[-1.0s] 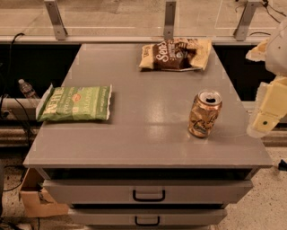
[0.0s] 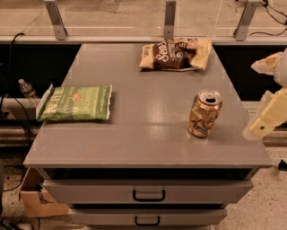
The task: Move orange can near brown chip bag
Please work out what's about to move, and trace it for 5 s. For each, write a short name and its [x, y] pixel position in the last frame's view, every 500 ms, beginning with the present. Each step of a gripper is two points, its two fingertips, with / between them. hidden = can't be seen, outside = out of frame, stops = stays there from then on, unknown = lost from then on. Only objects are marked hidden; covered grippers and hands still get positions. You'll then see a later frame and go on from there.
orange soda can: [205, 114] [205, 114] [205, 114] [205, 114] [205, 114] [203, 115] [199, 118] [214, 99] [228, 80] [229, 73] [220, 70]
robot gripper with yellow fingers: [247, 136]/[252, 66] [240, 137]/[249, 73] [228, 139]/[237, 77] [217, 142]/[228, 81] [207, 146]/[219, 85] [198, 137]/[208, 93] [194, 127]/[204, 101] [208, 108]/[218, 82] [222, 89]/[233, 64] [222, 83]/[235, 56] [213, 80]/[225, 53]

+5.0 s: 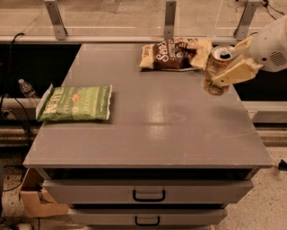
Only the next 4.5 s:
orange soda can: [220, 70] [198, 63] [183, 59] [180, 59] [180, 61] [180, 62] [179, 62] stops
robot gripper with yellow fingers: [213, 80]/[225, 53] [191, 70]/[202, 50] [176, 63]/[187, 48] [174, 63]/[184, 48] [173, 64]/[183, 50] [173, 65]/[183, 51] [173, 65]/[182, 52] [170, 69]/[179, 49] [166, 73]/[175, 46] [169, 71]/[178, 44]

